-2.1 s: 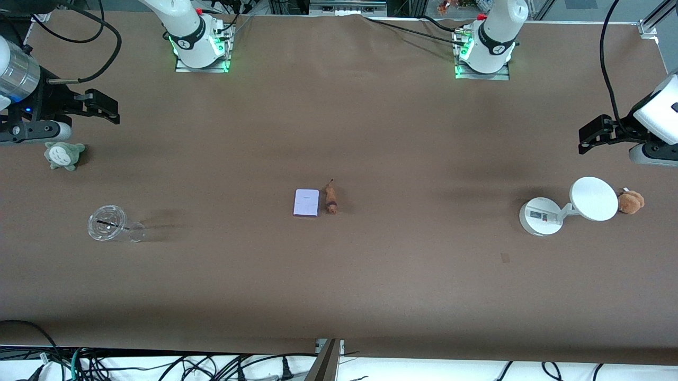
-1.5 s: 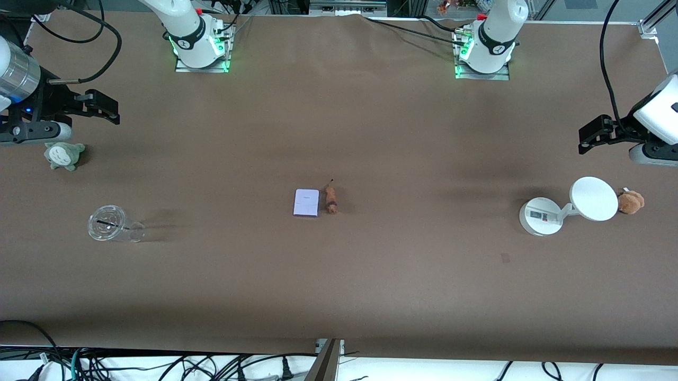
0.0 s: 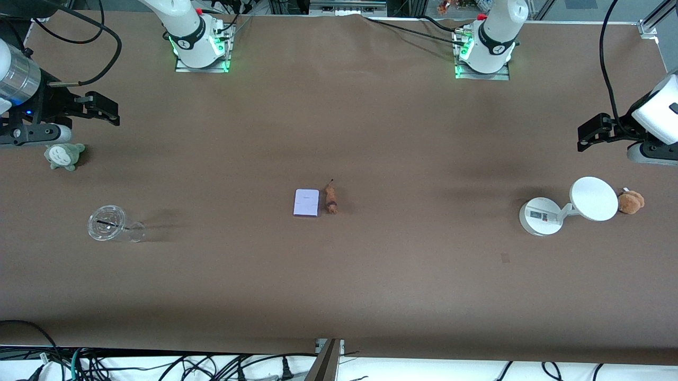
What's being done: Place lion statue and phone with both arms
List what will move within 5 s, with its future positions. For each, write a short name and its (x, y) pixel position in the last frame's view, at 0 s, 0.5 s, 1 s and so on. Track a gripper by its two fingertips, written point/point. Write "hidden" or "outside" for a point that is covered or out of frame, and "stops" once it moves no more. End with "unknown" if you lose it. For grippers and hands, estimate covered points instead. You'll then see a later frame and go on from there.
robot's left gripper: (581, 147)/(627, 151) (581, 147)/(627, 151) (581, 147)/(627, 151) (580, 146)/(627, 150) (580, 146)/(627, 150) (580, 146)/(627, 150) (580, 146)/(627, 150) (556, 150)/(599, 158) (530, 168)/(568, 175) (506, 168)/(542, 176) (458, 175)/(493, 175)

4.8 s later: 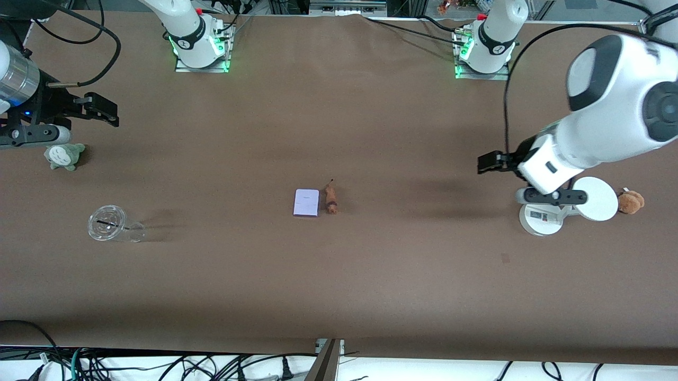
small brown lion statue: (331, 198) (331, 198) (331, 198) hidden hidden hidden hidden hidden hidden hidden (491, 212)
robot's left gripper: (480, 170)/(515, 172) (413, 189)/(446, 185) (356, 197)/(384, 189) (329, 199)/(356, 190) (317, 204)/(344, 198) (322, 204)/(340, 201) (327, 206)/(338, 205) (378, 222)/(390, 221) (440, 224)/(452, 224) (477, 219)/(489, 219) (485, 216)/(496, 216)
robot's right gripper: (72, 126)/(115, 123) (72, 126)/(115, 123) (72, 126)/(115, 123) (72, 126)/(115, 123) (72, 126)/(115, 123) (72, 126)/(115, 123) (75, 129)/(118, 126) (80, 133)/(122, 130) (116, 158)/(155, 153) (186, 191)/(219, 188) (246, 199)/(277, 198)

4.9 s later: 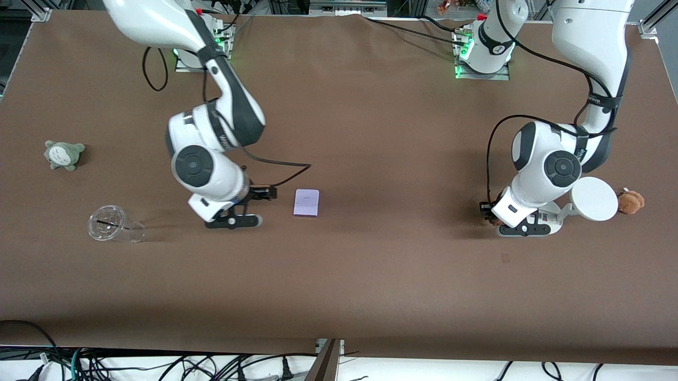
lavender folded phone: (306, 202) (306, 202) (306, 202) (306, 202) (306, 203) (305, 207) (285, 220) (244, 229) (204, 238) (185, 240) (179, 239)
robot's left gripper: (487, 217)/(498, 216) (483, 217)/(494, 217) (484, 218)/(495, 218) (481, 218)/(499, 217) (488, 204)/(519, 204) (535, 146)/(573, 143) (599, 116)/(642, 111) (588, 121)/(631, 118) (568, 129)/(611, 130) (573, 132)/(616, 132) (573, 131)/(617, 132)
robot's right gripper: (237, 198)/(268, 197) (274, 201)/(303, 201) (292, 200)/(319, 202) (292, 200)/(320, 201) (293, 203)/(320, 204) (296, 205)/(319, 206) (270, 221)/(294, 223) (222, 237)/(246, 236) (185, 244)/(210, 242) (169, 243)/(194, 242) (167, 242)/(191, 241)

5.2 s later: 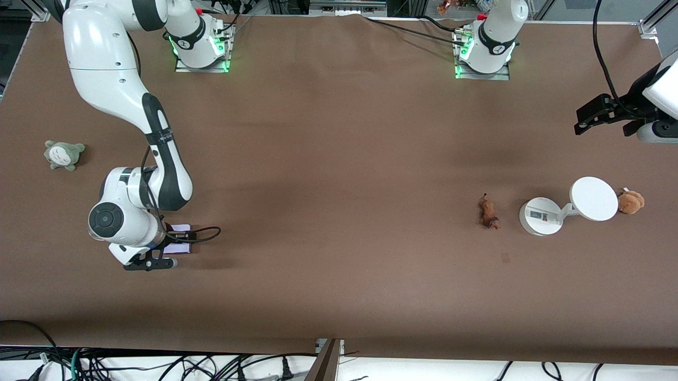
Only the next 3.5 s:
robot's left gripper: (577, 130)/(622, 131) (580, 142)/(626, 142) (580, 149)/(625, 149) stops
robot's right gripper: (165, 241)/(190, 240) (163, 239)/(188, 238) (157, 245)/(187, 243) (137, 224)/(169, 222) (105, 177)/(142, 174) (83, 144)/(124, 139) (65, 119)/(109, 113) unknown

